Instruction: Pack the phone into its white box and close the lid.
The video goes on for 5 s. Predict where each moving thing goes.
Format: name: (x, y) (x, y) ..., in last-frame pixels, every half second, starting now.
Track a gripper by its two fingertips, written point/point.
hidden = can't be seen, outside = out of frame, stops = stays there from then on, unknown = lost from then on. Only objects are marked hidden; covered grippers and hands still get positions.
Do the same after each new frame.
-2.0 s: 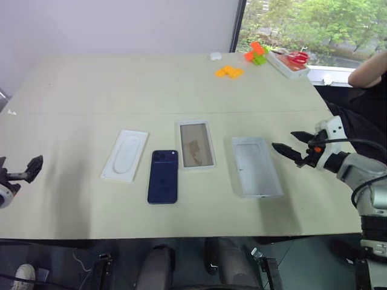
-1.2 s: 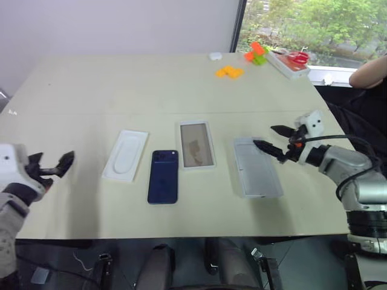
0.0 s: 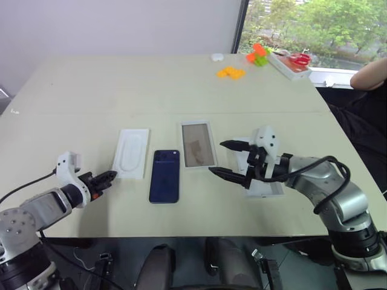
white insert tray: (131, 153) (134, 129) (173, 129) (195, 138) (200, 143) (200, 144) (198, 144) (199, 143) stops
left gripper: (117, 172)/(115, 175) (120, 151)/(119, 154) (161, 149)/(160, 152) (188, 155)/(186, 158) (195, 150)/(189, 164) (185, 154)/(171, 162) (143, 170)/(121, 159) (149, 180)/(129, 164) (155, 190)/(137, 169) (157, 191)/(141, 173) (161, 189)/(147, 182)
right gripper: (209, 169)/(220, 144) (206, 170)/(216, 144) (206, 166)/(217, 141) (208, 164)/(220, 139) (209, 163)/(220, 138) (211, 155)/(222, 137) (212, 142)/(213, 139) (206, 144)/(207, 141) (201, 146)/(201, 144) (192, 148)/(193, 146) (187, 162)/(188, 160)

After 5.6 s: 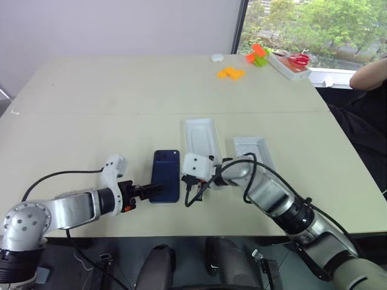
dark blue phone: (165, 176) (166, 176) (168, 174) (171, 173) (171, 171) (172, 167) (168, 170) (166, 173) stops
left gripper: (166, 187)/(154, 192) (170, 184)/(158, 189) (172, 181)/(160, 187) (174, 178)/(163, 184) (173, 169)/(163, 179) (172, 160)/(161, 172) (170, 168)/(159, 177) (169, 174)/(159, 182) (174, 174)/(163, 182) (179, 173)/(167, 182) (169, 179)/(165, 182)
right gripper: (181, 179)/(183, 178) (181, 177)/(182, 175) (182, 174)/(184, 172) (184, 172)/(186, 170) (185, 171)/(186, 169) (185, 169)/(186, 167) (182, 172)/(183, 170) (180, 175)/(181, 173) stops

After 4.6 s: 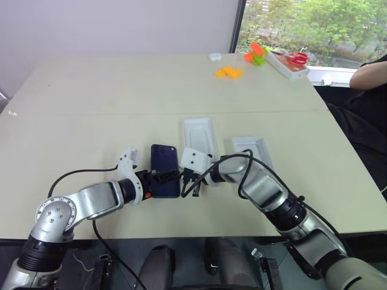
dark blue phone: (165, 171) (165, 170) (163, 163) (168, 138) (200, 138) (205, 139) (208, 138) (209, 138) (206, 140) (204, 141) (202, 141)
white box base: (201, 143) (201, 143) (201, 143) (205, 143) (209, 143) (209, 143) (209, 143) (209, 143) (206, 143) (204, 143) (203, 143)
white box lid with phone picture: (257, 167) (257, 167) (258, 168) (261, 169) (265, 170) (265, 170) (265, 170) (265, 170) (263, 168) (261, 167) (258, 167)
left gripper: (180, 173)/(167, 182) (167, 179)/(164, 182) (162, 172)/(161, 175) (170, 147)/(168, 150) (201, 144)/(199, 147) (205, 145)/(204, 148) (209, 144)/(207, 147) (210, 144)/(207, 147) (206, 139)/(194, 144) (184, 142)/(173, 146) (164, 150)/(162, 152)
right gripper: (179, 176)/(180, 174) (178, 177)/(179, 175) (181, 177)/(183, 175) (203, 174)/(204, 172) (218, 164)/(220, 163) (223, 164)/(225, 163) (228, 163)/(229, 162) (234, 163)/(235, 161) (234, 162)/(236, 160) (231, 155)/(233, 153) (224, 143)/(225, 141)

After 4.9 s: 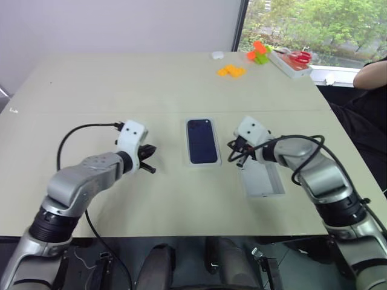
dark blue phone: (202, 141) (201, 143) (200, 150) (202, 169) (203, 175) stops
white box base: (203, 143) (201, 145) (200, 151) (202, 170) (204, 176) stops
white box lid with phone picture: (258, 167) (258, 167) (258, 167) (258, 167) (258, 167) (258, 167) (258, 167) (259, 165) (253, 155) (213, 131) (170, 150)
left gripper: (156, 147)/(153, 150) (175, 155)/(173, 157) (186, 165)/(184, 167) (185, 186)/(184, 188) (185, 189)/(184, 191) (188, 188)/(186, 190) (182, 183)/(180, 185) (179, 182)/(178, 183) (179, 180)/(178, 182) (157, 161)/(155, 163) (143, 147)/(141, 149)
right gripper: (227, 145)/(229, 143) (217, 148)/(219, 147) (213, 158)/(214, 156) (219, 177)/(220, 175) (221, 185)/(222, 183) (223, 183)/(224, 181) (229, 176)/(236, 164) (237, 169)/(244, 156) (235, 164)/(235, 159) (205, 134)/(204, 132) (167, 143)/(165, 140)

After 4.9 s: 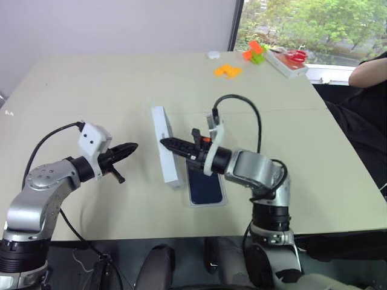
white box lid with phone picture: (167, 147) (180, 158) (192, 169) (192, 170) (195, 170) (197, 170) (201, 171) (204, 173) stops
left gripper: (138, 144)/(136, 147) (164, 155)/(163, 157) (191, 166)/(189, 168) (172, 160)/(170, 162) (170, 178)/(168, 180) (179, 181)/(177, 183) (182, 184)/(181, 186) (186, 186)/(184, 188) stops
right gripper: (161, 143)/(160, 140) (187, 141)/(186, 138) (213, 140)/(212, 136) (220, 148)/(228, 143) (219, 162)/(220, 161) (216, 167)/(217, 166) (219, 169)/(220, 167) (222, 171)/(223, 169) (222, 173)/(223, 171) stops

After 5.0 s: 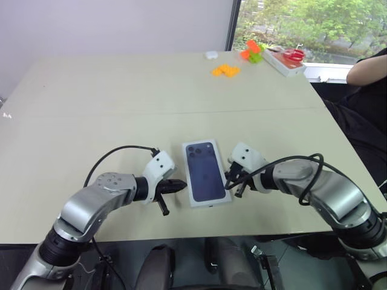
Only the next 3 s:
left gripper: (187, 184)/(186, 186) (189, 184)/(187, 185) (189, 183)/(187, 185) (186, 164)/(184, 166) (191, 144)/(189, 147) (197, 155)/(195, 157) (150, 142)/(148, 145)
right gripper: (224, 175)/(226, 173) (226, 173)/(227, 172) (228, 177)/(229, 175) (234, 176)/(235, 174) (230, 183)/(231, 181) (226, 193)/(228, 191) (247, 150)/(248, 148)

